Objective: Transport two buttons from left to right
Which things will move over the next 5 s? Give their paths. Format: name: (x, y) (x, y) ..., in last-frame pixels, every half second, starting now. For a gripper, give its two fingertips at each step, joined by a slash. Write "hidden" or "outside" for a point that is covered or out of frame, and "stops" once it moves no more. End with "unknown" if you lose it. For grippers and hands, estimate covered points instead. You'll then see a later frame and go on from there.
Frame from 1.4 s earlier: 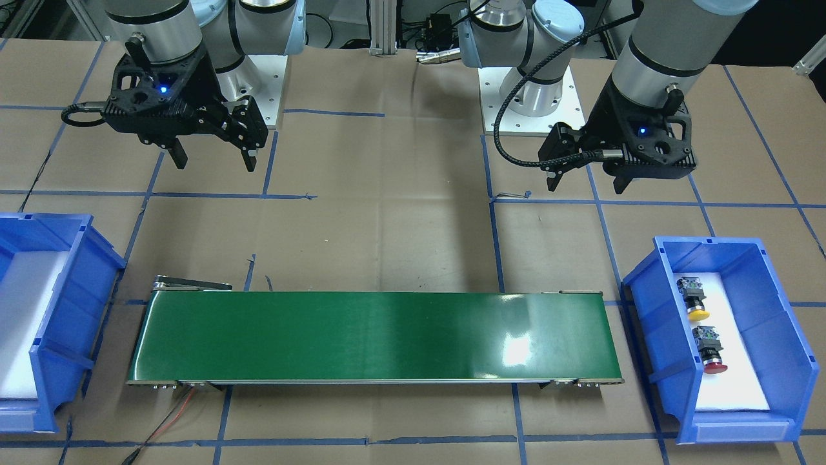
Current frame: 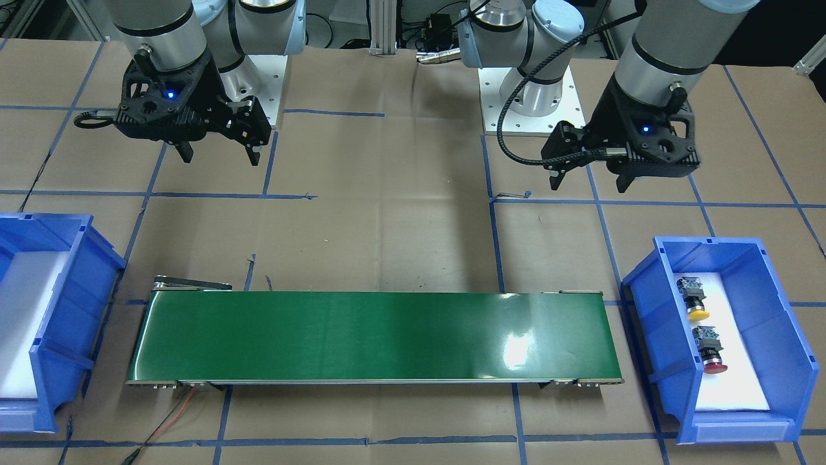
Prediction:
yellow push button: (693, 300) (693, 300) (693, 300) (693, 300) (693, 300) (693, 300) (694, 300) (696, 300) (703, 299) (707, 293) (679, 288)
robot's left gripper: (616, 189)/(556, 186) (691, 197)/(633, 198) (763, 218)/(709, 219) (778, 253)/(725, 250) (762, 276)/(714, 274) (726, 285)/(681, 283) (716, 291)/(673, 289) (712, 295)/(674, 295) (709, 300)/(690, 299) (732, 280)/(711, 281) (752, 253)/(730, 253)

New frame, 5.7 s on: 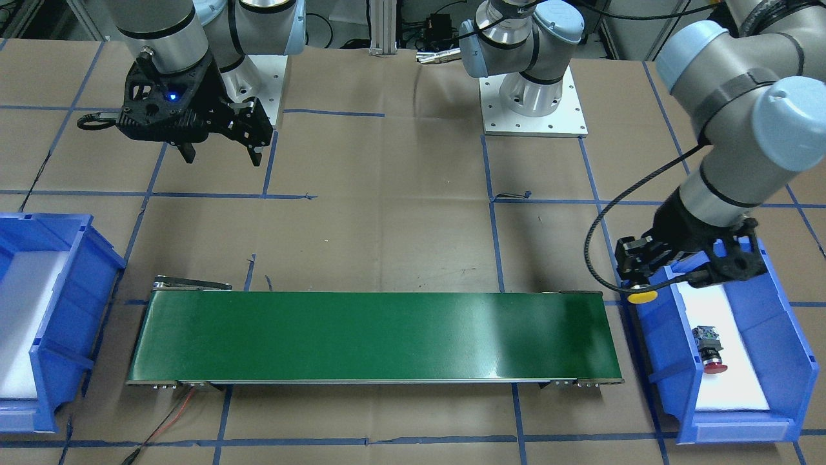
yellow push button: (638, 279) (567, 306) (544, 320) (530, 329) (516, 329) (502, 329) (488, 328) (474, 328) (460, 328) (447, 328) (434, 328)
robot's left gripper: (646, 271)/(625, 275) (571, 293)/(550, 298) (544, 319)/(524, 324) (554, 317)/(518, 326) (579, 296)/(529, 307) (611, 270)/(556, 279) (697, 274)/(641, 280) (764, 280)/(710, 282) (773, 299)/(723, 299) (756, 330)/(708, 331) (739, 343)/(693, 344)
robot's right gripper: (257, 164)/(196, 161) (257, 163)/(196, 160) (257, 164)/(196, 160) (256, 163)/(196, 160) (256, 163)/(196, 160) (256, 163)/(196, 160) (256, 163)/(196, 160) (256, 164)/(196, 160) (257, 165)/(196, 162) (258, 184)/(197, 181) (257, 193)/(195, 190)

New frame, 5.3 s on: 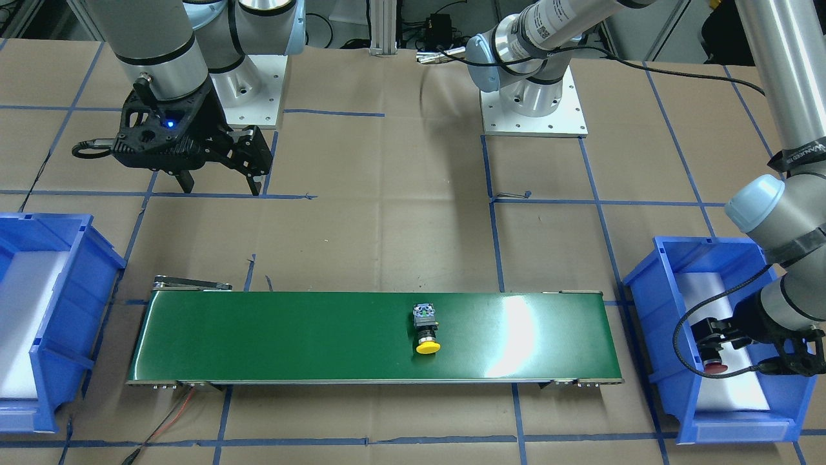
yellow push button: (426, 328) (413, 328) (400, 328) (387, 328) (373, 328) (360, 328) (346, 328) (334, 328) (321, 328) (309, 328) (296, 328)
red push button: (710, 350) (727, 333) (743, 317) (759, 298) (735, 295) (705, 297) (633, 307) (591, 324) (565, 331) (553, 330) (541, 329)
robot's left gripper: (732, 344)/(688, 345) (719, 348)/(697, 348) (742, 338)/(721, 339) (766, 293)/(743, 294) (761, 280)/(738, 281) (719, 288)/(696, 291) (640, 298)/(618, 302) (589, 315)/(568, 321) (570, 321)/(550, 326) (566, 320)/(545, 325) (594, 302)/(545, 314)
robot's right gripper: (256, 193)/(195, 190) (257, 194)/(195, 191) (257, 194)/(195, 191) (257, 194)/(196, 192) (257, 196)/(196, 194) (258, 199)/(198, 197) (264, 213)/(204, 211) (267, 241)/(207, 241) (269, 255)/(210, 254) (268, 273)/(209, 273) (269, 283)/(210, 283)

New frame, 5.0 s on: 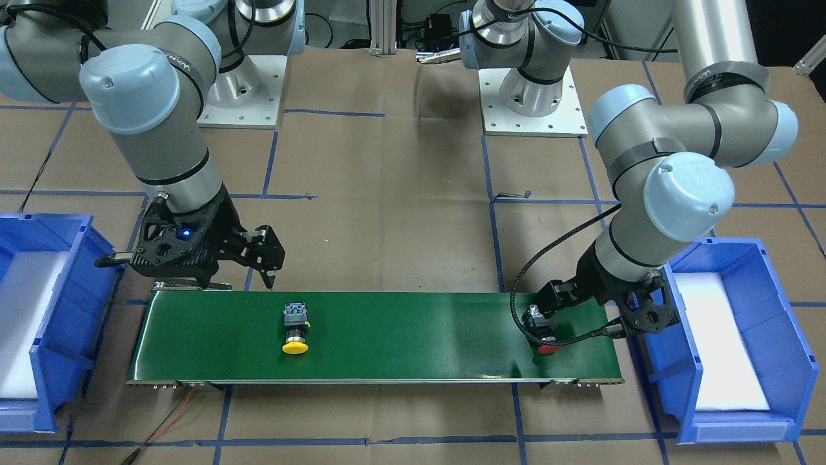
yellow push button: (296, 328) (282, 328) (269, 328) (256, 329) (245, 329) (209, 335) (162, 343) (32, 315) (16, 304) (25, 298) (34, 291)
red push button: (541, 329) (529, 329) (517, 329) (505, 329) (492, 329) (479, 329) (467, 329) (454, 329) (441, 329) (427, 329) (414, 329)
robot's left gripper: (594, 300)/(546, 312) (595, 237)/(541, 246) (599, 186)/(540, 188) (604, 178)/(545, 179) stops
robot's right gripper: (269, 284)/(210, 283) (266, 307)/(206, 307) (271, 322)/(214, 321) (280, 322)/(227, 321) (280, 317)/(233, 316) (257, 323)/(234, 323) (198, 328)/(171, 327) (64, 294)/(32, 296) (3, 272)/outside (32, 266)/(7, 273) (51, 277)/(28, 284)

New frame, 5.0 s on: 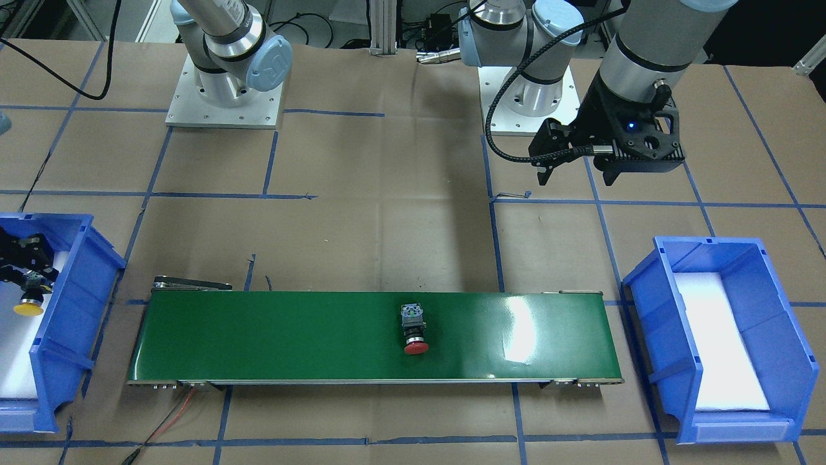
red push button: (413, 329) (400, 329) (387, 329) (374, 329) (359, 329) (345, 329) (331, 329) (317, 329) (303, 329) (289, 329) (274, 329)
robot's right gripper: (52, 278)/(29, 284) (65, 278)/(41, 285) (56, 270)/(3, 284) (14, 252)/outside (58, 271)/outside (202, 264)/(137, 256) (241, 270)/(179, 263) (249, 293)/(189, 287) (255, 307)/(198, 301) (261, 313)/(205, 307) (264, 314)/(210, 308)

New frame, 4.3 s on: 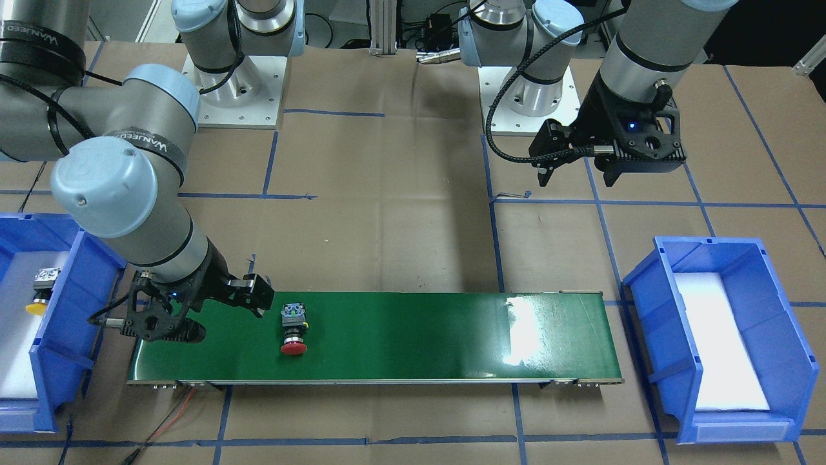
red push button: (294, 329) (280, 329) (265, 329) (251, 329) (239, 330) (222, 320) hidden hidden hidden hidden hidden
robot's right gripper: (259, 311)/(203, 305) (263, 314)/(208, 308) (268, 312)/(215, 306) (272, 323)/(221, 317) (272, 334)/(223, 330) (252, 319)/(229, 318) (186, 302)/(161, 301) (46, 304)/(14, 307) outside (15, 334)/outside (36, 332)/(12, 338)

